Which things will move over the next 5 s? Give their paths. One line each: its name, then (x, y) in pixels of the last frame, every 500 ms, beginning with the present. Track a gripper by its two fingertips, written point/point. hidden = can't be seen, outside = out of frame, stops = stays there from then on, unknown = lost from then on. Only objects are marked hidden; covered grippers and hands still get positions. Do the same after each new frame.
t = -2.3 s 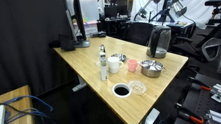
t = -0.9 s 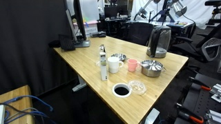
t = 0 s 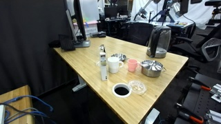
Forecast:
gripper: (182, 12)/(194, 3) (187, 19)/(204, 12) (176, 35)/(191, 31) (162, 58)/(172, 61) (162, 58)/(171, 61) (148, 59)/(150, 66) (146, 60)/(145, 69) (144, 62)/(143, 70) (146, 72)/(146, 82) (146, 77)/(147, 89) (144, 79)/(144, 91)

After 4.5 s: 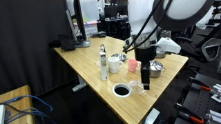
clear glass lid: (137, 87) (137, 87) (137, 87) (137, 87) (137, 87) (136, 86) (139, 77) (136, 58) (126, 48) (122, 48) (114, 45)
gripper: (146, 77)/(147, 88) (144, 79)/(144, 91) (143, 79)/(142, 90) (139, 79)/(138, 89) (138, 81)/(138, 89) (137, 81)/(136, 84) (139, 75)/(139, 78) (139, 53)/(139, 56) (126, 44)/(126, 46) (122, 45)/(122, 47) (117, 43)/(116, 45)

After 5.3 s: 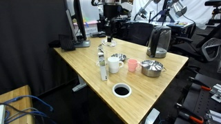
clear glass lid: (109, 43) (105, 41) (103, 43) (103, 49) (101, 49) stops
gripper: (110, 40)/(109, 42) (107, 38)/(105, 40) (104, 41)/(103, 43) (104, 47)/(103, 48) (102, 47)/(101, 49) (101, 47)/(100, 49) (101, 47)/(100, 49) (101, 48)/(100, 50) (102, 46)/(99, 50) (103, 45)/(100, 51) (103, 47)/(100, 51)

